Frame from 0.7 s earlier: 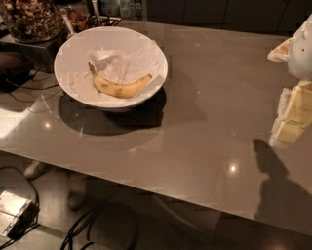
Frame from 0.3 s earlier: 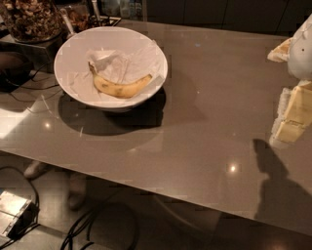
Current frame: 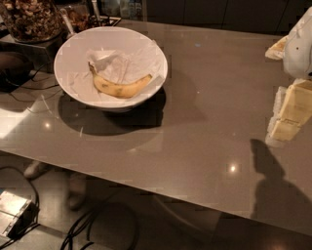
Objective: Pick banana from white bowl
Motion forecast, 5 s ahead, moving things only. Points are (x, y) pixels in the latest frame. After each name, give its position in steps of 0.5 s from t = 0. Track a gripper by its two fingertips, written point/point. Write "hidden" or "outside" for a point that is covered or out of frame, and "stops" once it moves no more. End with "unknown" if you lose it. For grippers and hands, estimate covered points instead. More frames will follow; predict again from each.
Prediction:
robot gripper: (273, 143)/(267, 54) (236, 129)/(228, 45) (210, 116)/(202, 37) (189, 104)/(182, 30) (169, 92)/(162, 23) (149, 83)/(144, 23) (133, 82)/(131, 29) (123, 85)/(124, 37) (121, 92)/(123, 48) (123, 98)/(125, 56) (125, 99)/(126, 62)

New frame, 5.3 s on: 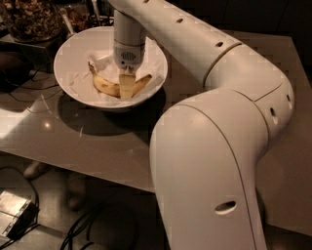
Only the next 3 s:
yellow banana: (119, 87) (119, 89) (117, 89) (120, 86) (119, 87) (122, 92) (133, 103)
robot gripper: (126, 99)/(127, 71) (127, 100)/(128, 83) (126, 99)/(127, 87) (132, 98)/(131, 83) (135, 99)/(134, 83) (140, 106)/(137, 87) (150, 119)/(146, 97)

